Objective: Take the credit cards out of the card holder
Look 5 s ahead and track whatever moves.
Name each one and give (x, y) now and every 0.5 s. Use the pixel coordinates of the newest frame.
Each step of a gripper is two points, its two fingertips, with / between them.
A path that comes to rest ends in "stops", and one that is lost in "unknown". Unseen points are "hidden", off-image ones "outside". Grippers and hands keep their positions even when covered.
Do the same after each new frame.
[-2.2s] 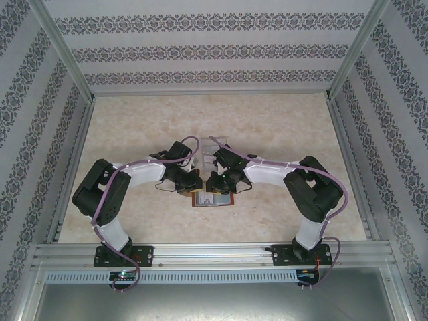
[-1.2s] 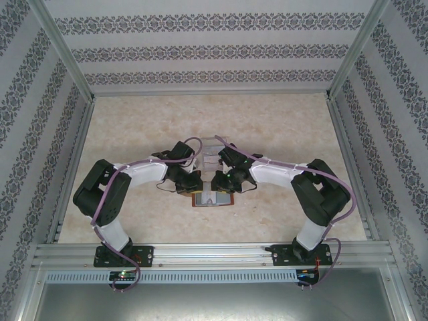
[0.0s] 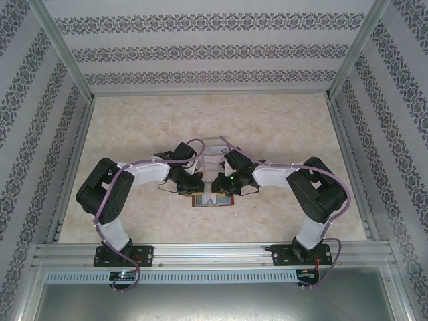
white credit card: (209, 193) (210, 193) (216, 192) (218, 192) (219, 192) (219, 191) (219, 188) (221, 181) (223, 167) (219, 152) (216, 147)
robot's left gripper: (203, 193)/(203, 193) (203, 192)/(203, 192) (203, 192)/(203, 192) (203, 192)/(203, 192) (203, 192)/(203, 192) (203, 192)/(203, 192) (201, 190)/(201, 190) (196, 185)/(196, 185) (189, 187)/(191, 186) (187, 187)/(189, 187) (185, 188)/(187, 187)
robot's right gripper: (212, 192)/(215, 193) (214, 192)/(215, 192) (221, 189)/(222, 189) (224, 188)/(225, 188) (221, 190)/(224, 190) (219, 190)/(221, 191) (221, 188)/(221, 188) (224, 177)/(224, 177) (229, 170)/(229, 170) (223, 150)/(223, 150) (221, 146)/(221, 146)

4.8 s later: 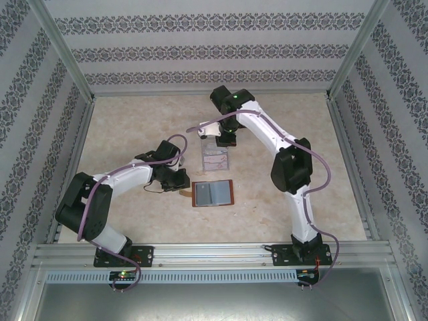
robot's left gripper: (186, 187)/(188, 186) (184, 188)/(187, 187) (184, 188)/(186, 187) (185, 187)/(187, 187) (189, 185)/(190, 184) (194, 189)/(194, 189) (195, 193)/(196, 193) stops
robot's right gripper: (221, 145)/(221, 145) (220, 145)/(220, 145) (220, 151)/(220, 151) (218, 150)/(218, 147) (220, 150)/(222, 146) (221, 158)/(221, 157) (216, 176)/(217, 177) (207, 189)/(209, 189) (203, 192)/(207, 192) (205, 191)/(211, 192) (204, 193)/(216, 193)

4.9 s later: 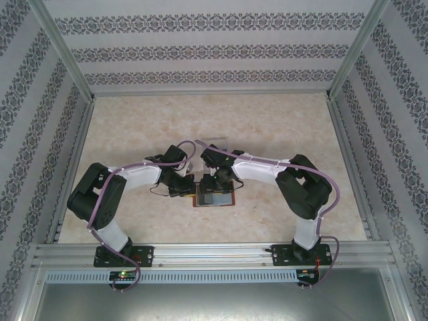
robot's left gripper: (195, 194)/(195, 194) (195, 194)/(195, 194) (195, 194)/(195, 194) (195, 194)/(195, 194) (195, 194)/(195, 194) (194, 194)/(194, 194) (193, 194)/(193, 194) (196, 189)/(196, 189) (203, 187)/(203, 187) (202, 189)/(203, 189) (201, 194)/(201, 194)
robot's right gripper: (205, 193)/(215, 193) (205, 192)/(218, 192) (207, 192)/(220, 192) (212, 193)/(225, 191) (217, 189)/(221, 189) (225, 192)/(225, 192) (229, 194)/(235, 193) (234, 193)/(244, 193) (231, 195)/(236, 196) (230, 193)/(236, 194) (218, 188)/(222, 189)

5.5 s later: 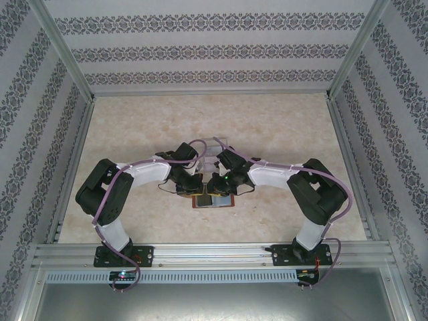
black credit card: (204, 195) (204, 195) (207, 195) (207, 195) (207, 195) (208, 195) (211, 194) (213, 193) (219, 193) stops
robot's right gripper: (209, 193)/(211, 193) (208, 193)/(211, 194) (210, 193)/(213, 194) (213, 193)/(217, 194) (212, 192)/(216, 193) (212, 193)/(216, 194) (212, 193)/(214, 194) (216, 190)/(216, 190) (224, 190)/(224, 190) (222, 189)/(224, 190) (220, 190)/(222, 191)

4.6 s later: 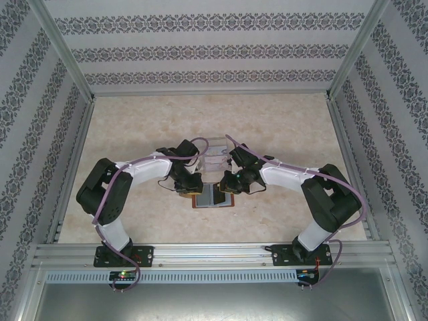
black credit card: (219, 193) (219, 193) (219, 192) (221, 177) (223, 163) (221, 149) (216, 142) stops
robot's left gripper: (198, 193)/(200, 193) (198, 193)/(200, 193) (197, 192)/(199, 191) (193, 191)/(196, 191) (190, 190)/(193, 190) (189, 189)/(191, 188) (187, 188)/(189, 188) (186, 189)/(188, 188) (184, 188)/(186, 188) stops
robot's right gripper: (222, 190)/(224, 191) (220, 191)/(221, 191) (221, 189)/(222, 189) (223, 178)/(223, 178) (225, 163)/(225, 163) (225, 148)/(225, 148) (219, 139)/(219, 139) (217, 140)/(217, 140) (219, 145)/(219, 145) (218, 149)/(218, 146) (216, 138)/(216, 133)

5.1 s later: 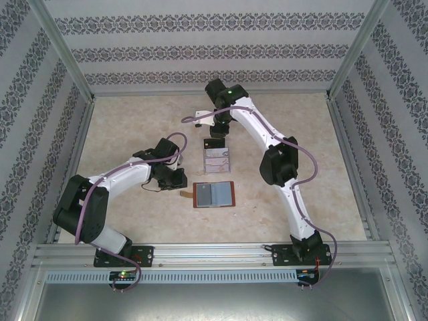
robot's left gripper: (183, 186)/(185, 186) (182, 187)/(185, 187) (182, 187)/(185, 187) (182, 188)/(184, 188) (185, 187)/(188, 187) (191, 188)/(193, 187) (196, 192)/(197, 192) stops
robot's right gripper: (216, 135)/(216, 131) (216, 131)/(217, 125) (216, 136)/(216, 130) (215, 138)/(216, 132) (213, 137)/(215, 131) (210, 152)/(213, 150) (203, 167)/(203, 167) (203, 180)/(203, 180) (202, 193)/(204, 193) (204, 194)/(209, 195) (205, 194)/(213, 195)

